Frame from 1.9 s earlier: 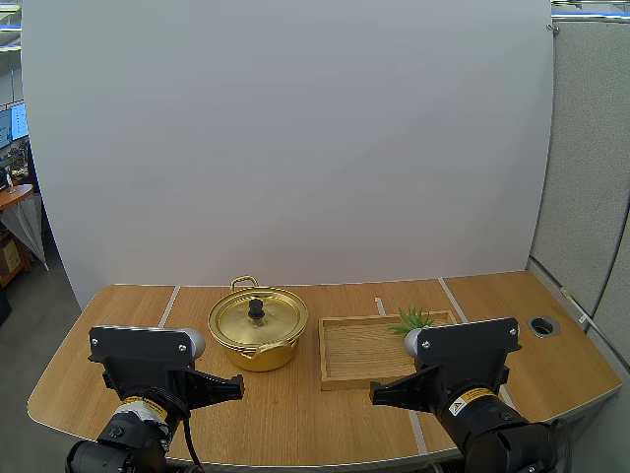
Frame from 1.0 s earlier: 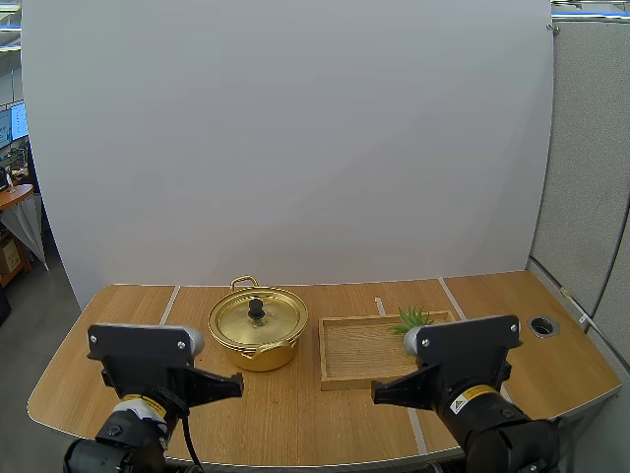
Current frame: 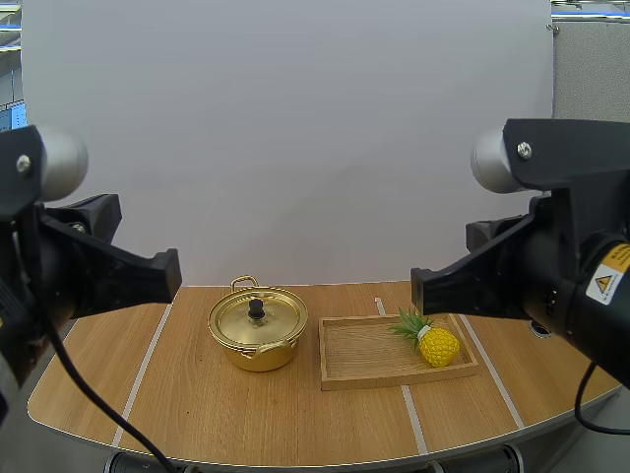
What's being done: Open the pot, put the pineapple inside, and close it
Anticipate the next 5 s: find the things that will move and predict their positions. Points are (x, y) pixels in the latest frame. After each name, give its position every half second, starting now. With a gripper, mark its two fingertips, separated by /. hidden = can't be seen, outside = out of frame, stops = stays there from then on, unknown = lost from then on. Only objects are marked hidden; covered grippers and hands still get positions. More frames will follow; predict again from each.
gold pot lid with black knob: (258, 316) (258, 316) (258, 316) (258, 316) (258, 316) (258, 316) (258, 316) (258, 316) (258, 316) (258, 316) (253, 261)
left gripper: (116, 205)/(34, 215) (146, 225)/(74, 232) (175, 246)/(114, 249) (198, 284)/(146, 273) (215, 305)/(176, 284) (234, 304)/(205, 284) (249, 301)/(224, 282) (257, 310)/(233, 293) (258, 314)/(235, 297) (259, 317)/(242, 303) (254, 260)/(239, 249)
right gripper: (471, 233)/(551, 233) (453, 258)/(525, 255) (436, 284)/(499, 277) (429, 295)/(488, 286) (426, 296)/(486, 286) stops

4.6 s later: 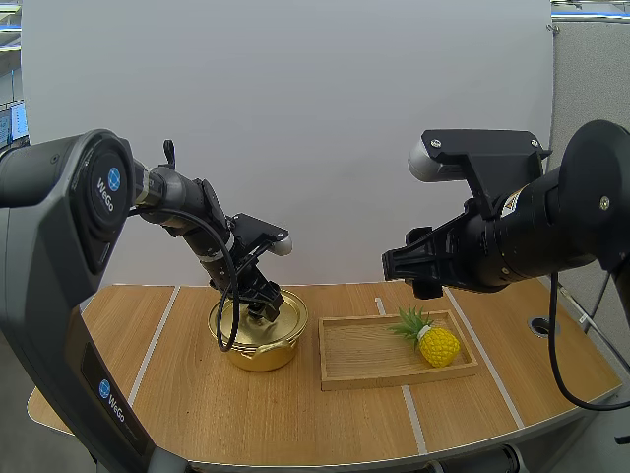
gold pot lid with black knob: (258, 316) (252, 247) (247, 178) (235, 93) (212, 3) hidden hidden hidden hidden hidden hidden
left gripper: (259, 317)/(243, 305) (253, 246)/(237, 236) (247, 175)/(232, 167) (235, 89)/(219, 84) (212, 0)/(195, 0) outside outside outside outside outside outside
right gripper: (423, 295)/(484, 287) (423, 295)/(484, 287) (423, 295)/(484, 287) (423, 295)/(484, 287) (423, 295)/(484, 287) (427, 294)/(487, 286) (437, 293)/(492, 286) (426, 296)/(475, 284) (436, 315)/(479, 296) (435, 328)/(474, 306) (433, 341)/(469, 316)

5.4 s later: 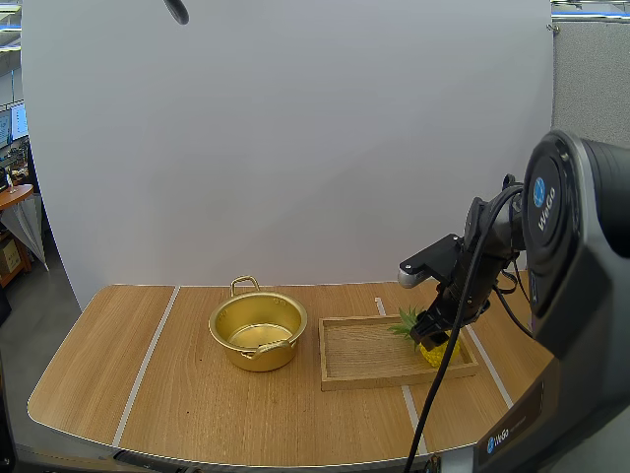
yellow toy pineapple: (430, 340) (430, 340) (430, 340) (428, 330) (410, 290) (323, 272) (270, 274) (256, 281) (260, 306) (261, 321) (260, 329)
right gripper: (431, 348)/(464, 323) (427, 354)/(459, 330) (424, 358)/(455, 335) (426, 349)/(451, 328) (411, 315)/(437, 293) (331, 302)/(356, 277) (276, 298)/(301, 276) (258, 302)/(283, 281) (259, 323)/(284, 303) (259, 337)/(284, 317) (255, 344)/(285, 323)

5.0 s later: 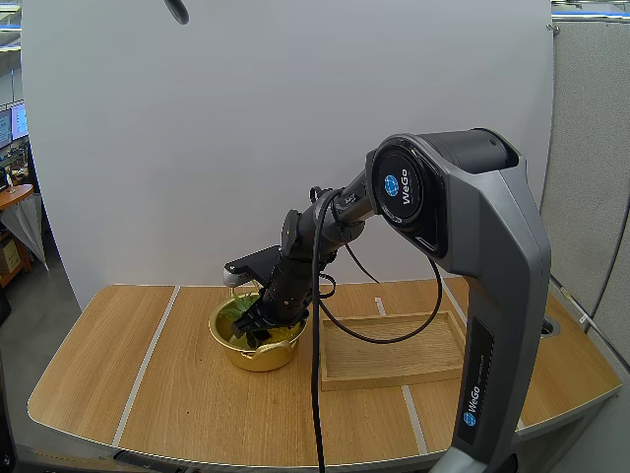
right gripper: (255, 344)/(285, 323) (251, 345)/(288, 323) (245, 323)/(286, 300) (241, 281)/(284, 257) (251, 259)/(298, 234) (271, 254)/(324, 224) (309, 300)/(371, 256) (333, 341)/(397, 291) (358, 345)/(419, 295) (363, 342)/(425, 294) (365, 341)/(427, 293)

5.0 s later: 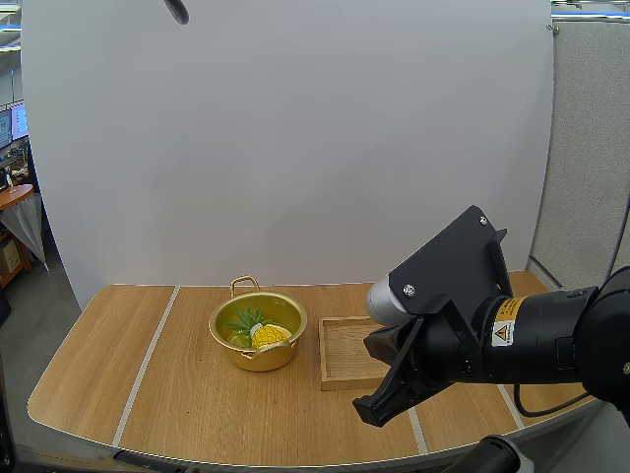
gold pot lid with black knob: hidden hidden hidden (179, 16) (198, 96) (214, 188) (223, 260) (228, 275) (235, 290) (247, 303) (253, 310)
left gripper: outside outside outside outside outside (211, 180)/(193, 170) (220, 254)/(203, 244) (226, 270)/(210, 260) (234, 285)/(219, 276) (248, 299)/(234, 290) (254, 306)/(241, 298)

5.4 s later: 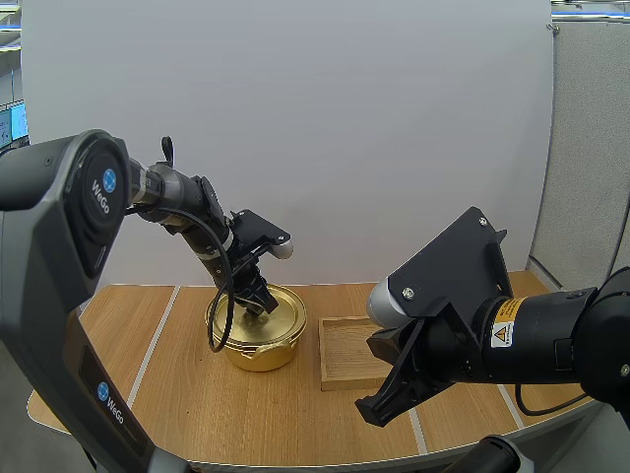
left gripper: (258, 311)/(245, 304) (260, 314)/(247, 306) (268, 317)/(242, 302) (266, 279)/(229, 261) (265, 240)/(216, 221) (258, 207)/(198, 177) (248, 212)/(174, 166) (235, 246)/(147, 196) (207, 288)/(111, 236) (180, 304)/(88, 268) (162, 258)/(79, 241)
right gripper: (368, 341)/(429, 293) (368, 341)/(429, 293) (368, 341)/(429, 293) (368, 341)/(429, 293) (368, 341)/(429, 293) (368, 341)/(429, 293) (372, 339)/(432, 292) (391, 329)/(451, 287) (419, 314)/(482, 283) (434, 286)/(505, 268) (439, 254)/(517, 246)

